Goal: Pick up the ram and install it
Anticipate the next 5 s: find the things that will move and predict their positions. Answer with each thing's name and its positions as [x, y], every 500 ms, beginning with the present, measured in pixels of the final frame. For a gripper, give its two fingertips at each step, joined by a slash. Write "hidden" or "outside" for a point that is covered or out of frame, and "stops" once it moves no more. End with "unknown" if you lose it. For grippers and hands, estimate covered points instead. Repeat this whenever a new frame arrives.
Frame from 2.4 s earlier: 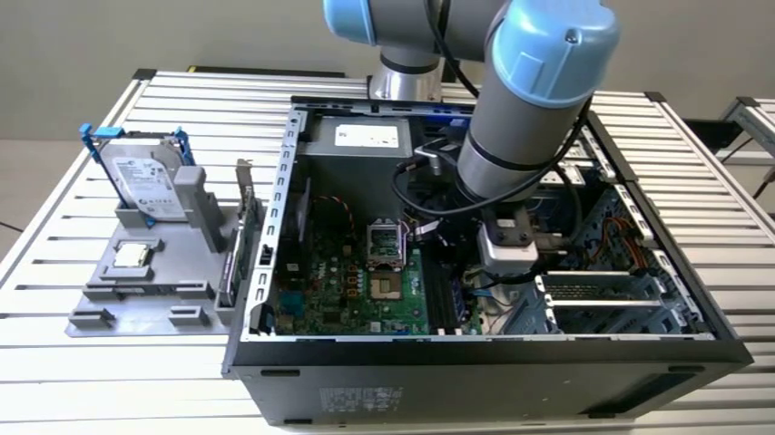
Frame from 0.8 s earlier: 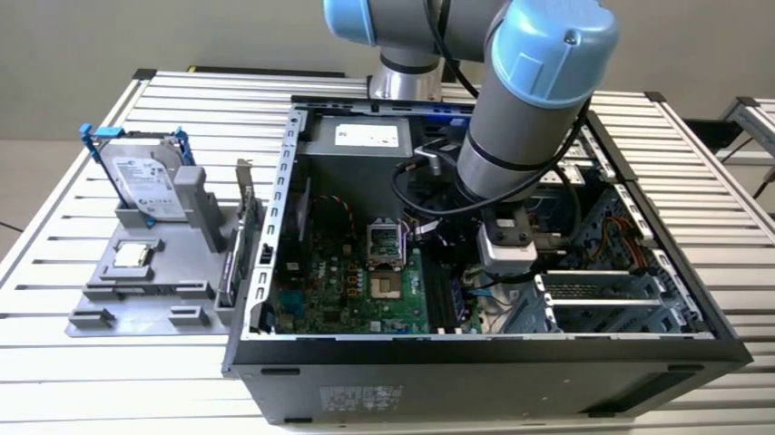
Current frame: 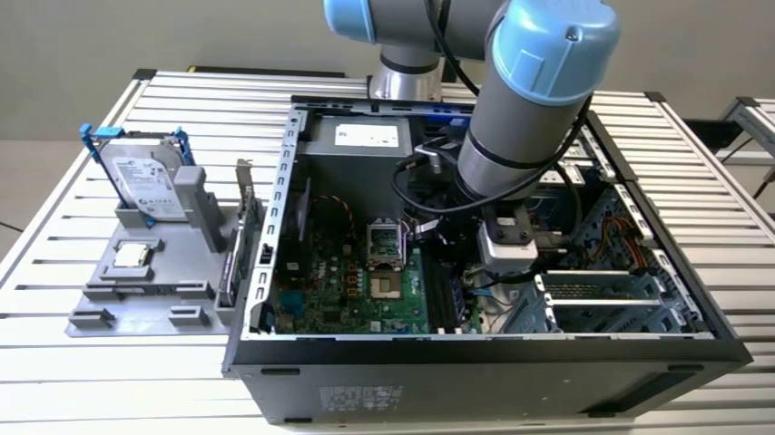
gripper: [453, 273]/[453, 273] [453, 273]/[453, 273] [453, 274]/[453, 274] [452, 274]/[452, 274] [452, 275]/[452, 275] [425, 269]/[483, 271] [422, 268]/[487, 271] [422, 268]/[487, 271] [422, 267]/[488, 269] [425, 256]/[493, 259] [455, 257]/[463, 257]

